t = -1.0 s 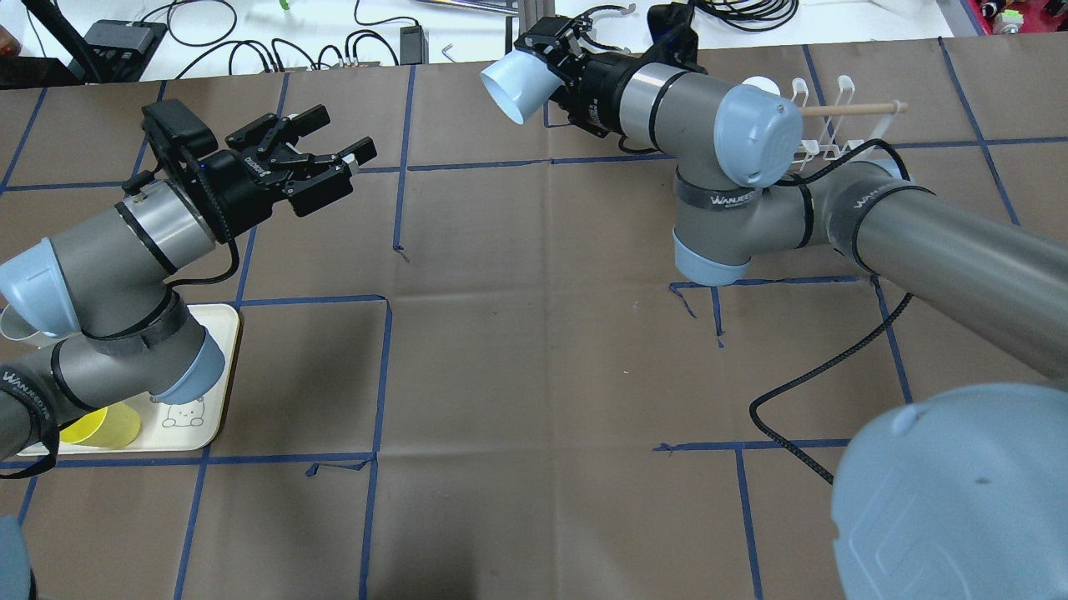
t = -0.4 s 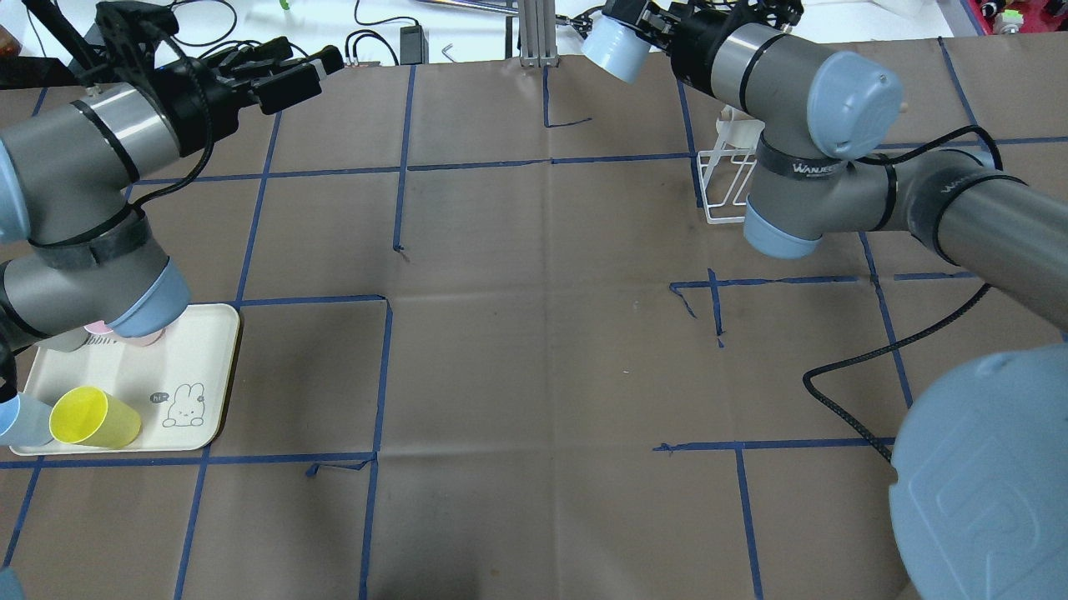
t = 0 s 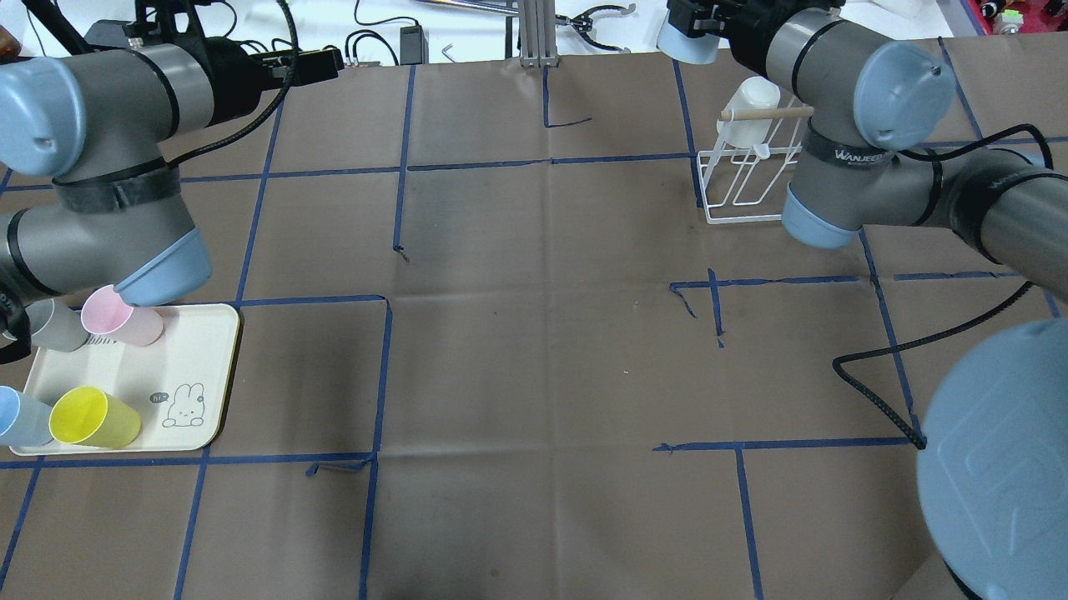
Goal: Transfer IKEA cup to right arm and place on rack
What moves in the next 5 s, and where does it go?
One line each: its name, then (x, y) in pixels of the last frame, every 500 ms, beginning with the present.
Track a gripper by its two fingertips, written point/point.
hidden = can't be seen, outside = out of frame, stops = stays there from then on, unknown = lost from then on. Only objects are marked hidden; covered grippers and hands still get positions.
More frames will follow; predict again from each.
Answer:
light blue cup: (688, 33) (794, 23) (844, 33) (875, 44) (862, 50) (854, 67) (842, 85) (830, 104) (829, 105) (829, 105) hidden
robot's left gripper: (276, 65)/(337, 61) (247, 132)/(318, 125) (203, 191)/(286, 182) (225, 213)/(309, 203) (239, 224)/(320, 214) (238, 222)/(320, 214) (239, 215)/(321, 207) stops
robot's right gripper: outside outside outside (869, 13)/(920, 12) (848, 31)/(898, 30) (838, 56)/(886, 55) (833, 51)/(900, 49) (845, 22)/(917, 19) outside (787, 34)/(862, 28) (746, 128)/(823, 122)

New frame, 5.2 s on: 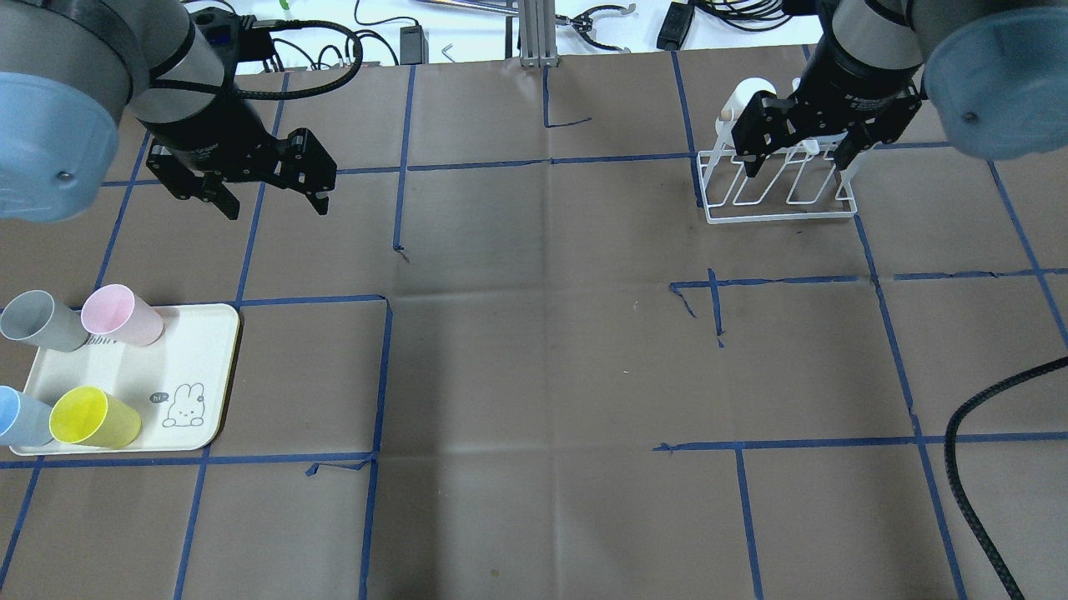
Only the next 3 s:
robot's right gripper: (750, 169)/(831, 164) (760, 241)/(853, 233) (762, 269)/(858, 260) (752, 226)/(846, 217) (744, 210)/(837, 203) stops

